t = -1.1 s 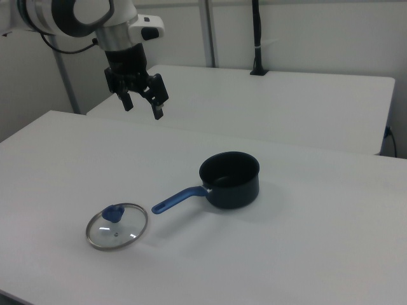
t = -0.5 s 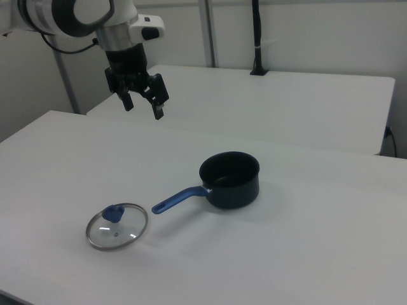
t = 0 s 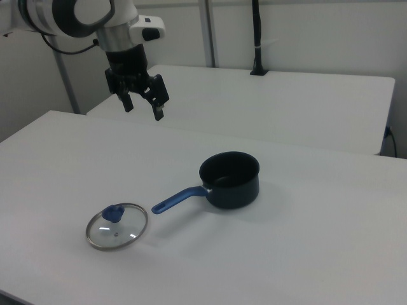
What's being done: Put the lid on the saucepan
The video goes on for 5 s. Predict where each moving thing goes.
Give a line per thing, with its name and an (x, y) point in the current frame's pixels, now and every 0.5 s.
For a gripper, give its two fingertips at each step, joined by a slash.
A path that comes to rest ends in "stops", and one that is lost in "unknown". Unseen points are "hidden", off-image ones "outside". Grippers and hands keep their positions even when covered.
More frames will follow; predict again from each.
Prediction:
glass lid with blue knob: (117, 226) (117, 226) (117, 226) (116, 226) (116, 226) (114, 221) (112, 214) (127, 193) (160, 158) (202, 149) (222, 156)
gripper: (160, 118)/(133, 111) (154, 153)/(119, 151) (124, 211)/(94, 208) (126, 214)/(100, 210) (126, 215)/(103, 211) (124, 216)/(105, 213) (121, 214)/(103, 212) (119, 177)/(100, 176) (149, 136)/(130, 134) (214, 142)/(198, 137) (231, 152)/(218, 146)

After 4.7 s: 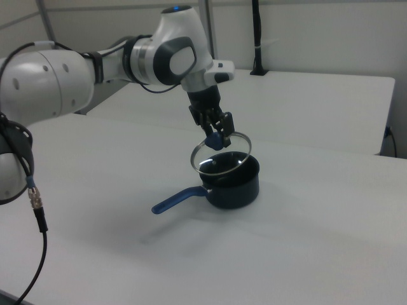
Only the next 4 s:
glass lid with blue knob: (221, 153) (222, 159) (223, 164) (226, 166) (228, 167) stops
gripper: (227, 145)/(213, 140) (230, 159)/(218, 152) (231, 158)/(220, 151) (234, 157)/(222, 150) (236, 158)/(225, 151) (242, 165)/(229, 157) (234, 141)/(218, 131) (179, 124)/(163, 113) (161, 128)/(138, 121)

